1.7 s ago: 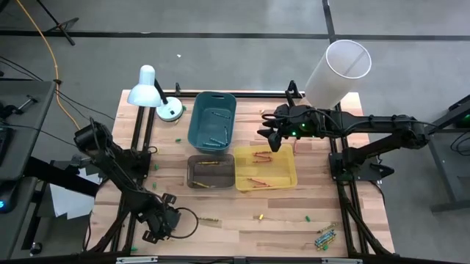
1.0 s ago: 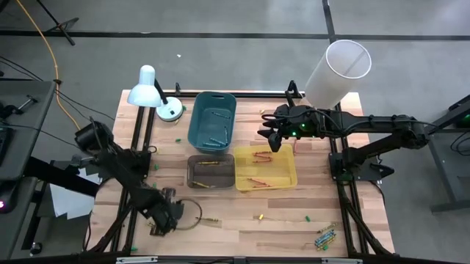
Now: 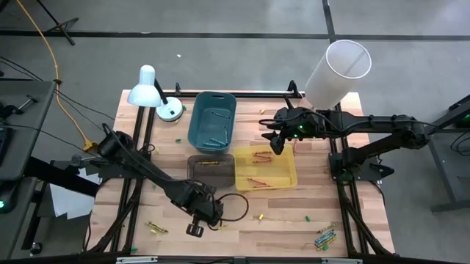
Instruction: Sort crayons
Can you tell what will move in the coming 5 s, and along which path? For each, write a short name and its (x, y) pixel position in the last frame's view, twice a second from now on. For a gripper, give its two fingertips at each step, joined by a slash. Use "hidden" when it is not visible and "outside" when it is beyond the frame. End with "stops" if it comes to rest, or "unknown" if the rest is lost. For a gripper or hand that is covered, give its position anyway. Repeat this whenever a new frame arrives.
yellow crayon: (217, 224) hidden hidden hidden hidden hidden hidden hidden hidden hidden (202, 218)
robot's left gripper: (208, 215)/(208, 215) (206, 224)/(206, 224) (210, 221)/(210, 221) (210, 218)/(209, 222) (213, 203)/(213, 203) (215, 196)/(215, 196) (213, 198)/(213, 198) (208, 211)/(208, 211) (205, 215)/(205, 215) (205, 213)/(205, 213) (203, 202)/(203, 202)
robot's right gripper: (263, 135)/(267, 128) (263, 136)/(268, 128) (263, 136)/(267, 129) (263, 136)/(267, 129) (263, 136)/(267, 128) (263, 136)/(267, 129) (263, 136)/(267, 129) (263, 136)/(268, 129) (263, 136)/(267, 129) (263, 136)/(267, 129) (281, 191)/(279, 182)

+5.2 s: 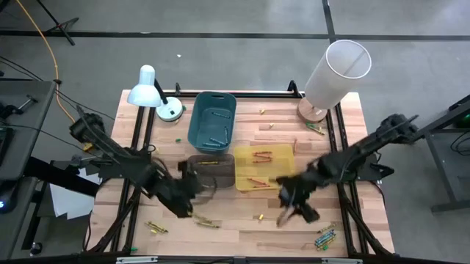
short yellow crayon piece: (261, 217) hidden hidden hidden hidden hidden hidden (183, 208) (183, 208) hidden hidden
robot's left gripper: (203, 188)/(203, 188) (189, 177)/(189, 177) (187, 176)/(187, 176) (188, 177)/(188, 177) (181, 167)/(181, 167) (173, 149)/(173, 149) (173, 150)/(173, 150) (172, 154)/(172, 154) (173, 203)/(173, 203) (179, 212)/(178, 216) (182, 205)/(181, 213)
robot's right gripper: (288, 217)/(281, 207) (264, 224)/(257, 215) (264, 218)/(260, 213) (264, 219)/(262, 215) (257, 210)/(257, 209) (221, 204)/(221, 204) (207, 222)/(207, 222) (215, 208)/(215, 208) (258, 200)/(258, 200) (265, 185)/(265, 185) (265, 185)/(265, 185)

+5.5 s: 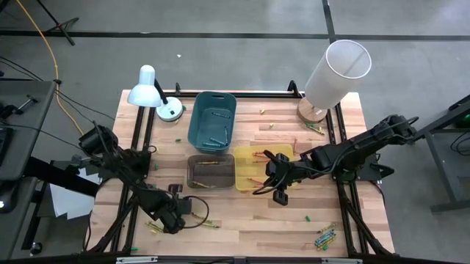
robot's left gripper: (182, 208)/(182, 209) (182, 210)/(182, 210) (209, 204)/(209, 205) (208, 211)/(208, 211) (207, 211)/(206, 214) (199, 203)/(198, 209) (160, 226)/(159, 231) (166, 231)/(165, 236) (168, 225)/(167, 230) (159, 206)/(162, 209) (161, 218)/(164, 221)

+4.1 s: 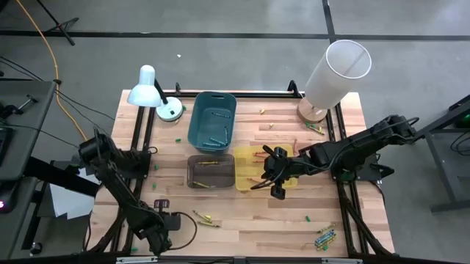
robot's left gripper: (167, 224)/(167, 229) (158, 215)/(162, 217) (160, 216)/(163, 218) (160, 207)/(163, 209) (164, 205)/(168, 207) (165, 206)/(166, 207) (169, 203)/(169, 203) (193, 208)/(193, 208) (205, 236)/(205, 236) (206, 228)/(206, 228) (207, 225)/(206, 227)

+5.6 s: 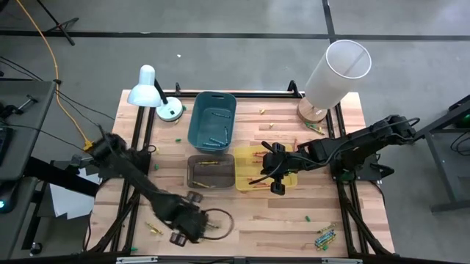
yellow crayon: (154, 228) hidden hidden hidden hidden hidden (196, 159) (206, 160) (208, 158) hidden hidden
robot's left gripper: (194, 217)/(192, 224) (160, 234)/(157, 241) (162, 229)/(160, 236) (161, 231)/(160, 235) (170, 226)/(170, 226) (188, 167)/(188, 167) (197, 153)/(197, 153) (206, 154)/(206, 154) (212, 160)/(212, 160) (214, 174)/(214, 174) (217, 173)/(217, 176)

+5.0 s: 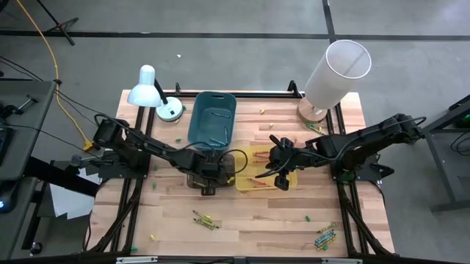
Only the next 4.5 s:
robot's left gripper: (217, 173)/(217, 176) (217, 152)/(219, 161) (203, 132)/(205, 140) stops
robot's right gripper: (267, 167)/(267, 167) (261, 164)/(261, 164) (257, 156)/(257, 156) (288, 151)/(288, 151) (310, 145)/(314, 143) (309, 132)/(318, 129) (308, 135)/(317, 130) (310, 137)/(317, 132) stops

